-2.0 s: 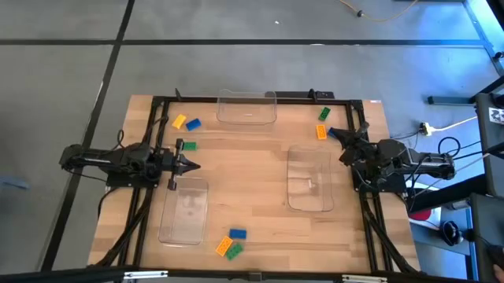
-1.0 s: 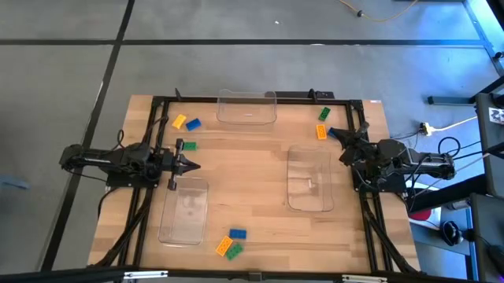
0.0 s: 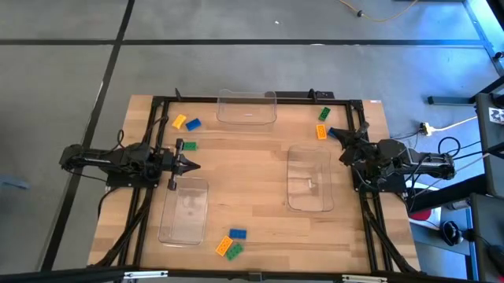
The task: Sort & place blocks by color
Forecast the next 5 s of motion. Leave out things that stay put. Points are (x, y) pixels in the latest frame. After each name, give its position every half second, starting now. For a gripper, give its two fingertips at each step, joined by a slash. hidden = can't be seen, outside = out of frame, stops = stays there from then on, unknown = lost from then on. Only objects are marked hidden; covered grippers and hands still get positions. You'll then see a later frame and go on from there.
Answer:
robot's left gripper: (200, 168)/(200, 168) (200, 168)/(200, 168) (200, 168)/(200, 168) (200, 168)/(200, 168) (200, 168)/(200, 168) (200, 167)/(200, 167) (172, 149)/(172, 149) (203, 131)/(203, 131) (201, 128)/(204, 133) (193, 126)/(202, 136) (189, 137)/(190, 149)

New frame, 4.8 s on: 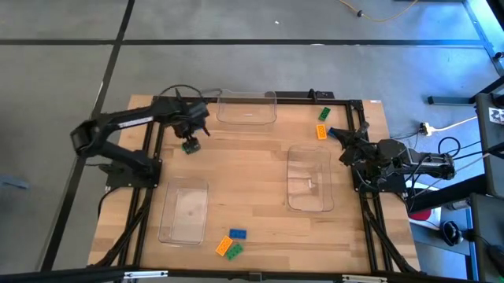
green block: (189, 146) (189, 146) (189, 146) (189, 146) (210, 141) (232, 135) (237, 135) (238, 136) (238, 136) (237, 134) (235, 131)
robot's left gripper: (187, 134)/(192, 146) (193, 139)/(191, 151) (191, 141)/(189, 153) (188, 143)/(187, 149) (198, 120)/(200, 125) (234, 131)/(237, 136) (241, 136)/(243, 142) (241, 136)/(243, 141) (241, 136)/(243, 142) (240, 135)/(243, 141) (237, 130)/(239, 135)
robot's right gripper: (332, 131)/(332, 130) (332, 131)/(332, 130) (332, 131)/(332, 130) (332, 131)/(332, 130) (332, 131)/(332, 130) (332, 131)/(332, 130) (332, 131)/(332, 130) (332, 131)/(332, 130) (332, 130)/(333, 129) (328, 164)/(328, 162) (388, 140)/(387, 138)

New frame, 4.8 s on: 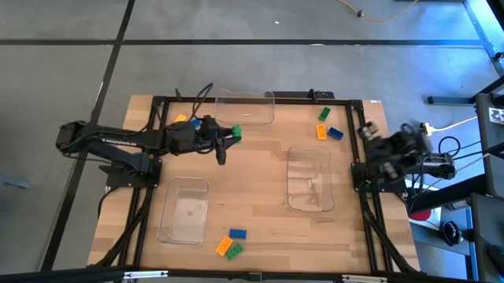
green block: (236, 132) (233, 130) (232, 131) (234, 135) (246, 141) (269, 150) (277, 149) (285, 147) (291, 146) hidden hidden
robot's left gripper: (238, 131)/(241, 137) (235, 131)/(237, 136) (235, 131)/(236, 136) (235, 135)/(237, 141) (250, 141)/(251, 147) (271, 152)/(271, 159) (273, 151)/(273, 158) (273, 150)/(273, 157) (242, 130)/(244, 142) (229, 124)/(230, 136) (229, 123)/(231, 135)
robot's right gripper: (369, 149)/(368, 147) (349, 122)/(348, 121) (310, 136)/(310, 135) (298, 134)/(298, 132) (284, 147)/(285, 134) (270, 155)/(270, 139) (266, 157)/(266, 145) (266, 154)/(266, 147) (296, 145)/(297, 138) (305, 142)/(306, 136) (303, 176)/(307, 171)

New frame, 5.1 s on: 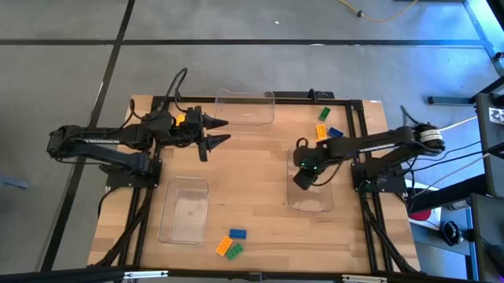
robot's right gripper: (303, 176)/(307, 171) (303, 178)/(307, 171) (309, 182)/(314, 169) (296, 168)/(299, 156) (297, 150)/(299, 136) (297, 149)/(298, 136) (297, 139)/(302, 129) (320, 113)/(335, 111) (318, 109)/(331, 113) stops

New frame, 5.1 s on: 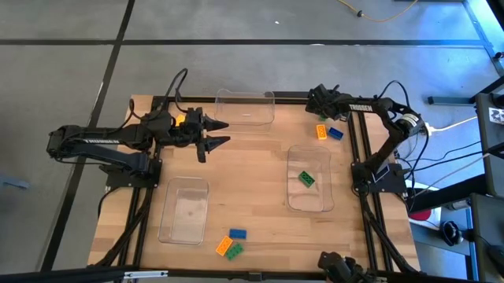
green block: (324, 114) (324, 114) (324, 114) hidden hidden (305, 126) (305, 126) (301, 155) (301, 175) (302, 188) hidden
robot's right gripper: (322, 111)/(329, 113) (322, 112)/(331, 115) (321, 114)/(329, 116) (321, 114)/(327, 115) (308, 111)/(311, 108) (306, 130)/(306, 123) (306, 129)/(306, 123) (299, 152)/(300, 147) (310, 194)/(311, 188) (305, 193)/(308, 186) (305, 193)/(308, 186)

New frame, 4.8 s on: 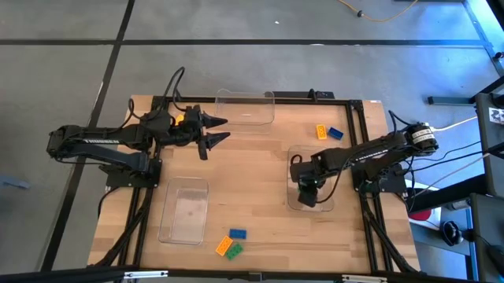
robot's right gripper: (305, 194)/(308, 187) (304, 193)/(307, 186) (304, 192)/(307, 185) (302, 190)/(305, 183) (300, 191)/(303, 184) (300, 192)/(303, 185) (297, 186)/(299, 178) (271, 169)/(273, 160) (284, 156)/(284, 155) (298, 153)/(298, 147) (296, 151)/(295, 137)

